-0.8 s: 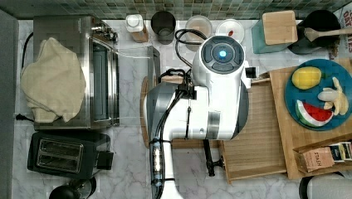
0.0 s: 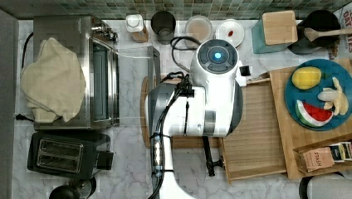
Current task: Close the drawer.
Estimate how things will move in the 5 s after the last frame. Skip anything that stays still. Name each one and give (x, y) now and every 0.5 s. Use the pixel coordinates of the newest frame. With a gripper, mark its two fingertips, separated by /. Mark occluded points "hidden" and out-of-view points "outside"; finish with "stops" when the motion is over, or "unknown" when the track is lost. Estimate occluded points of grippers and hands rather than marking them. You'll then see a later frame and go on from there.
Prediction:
wooden drawer with black handle: (249, 130) (249, 130) (249, 130) (249, 130) (249, 130) (252, 129) (264, 127) (276, 125) (289, 123) (303, 121) (306, 121)
gripper: (203, 97)/(198, 94) (198, 101)/(193, 100) (188, 107)/(183, 106) (183, 112)/(178, 113) (187, 125)/(183, 126) (196, 125)/(192, 126) (204, 128)/(201, 129) (220, 125)/(216, 127) (251, 120)/(247, 121) (260, 118)/(255, 119) (259, 118)/(255, 119)

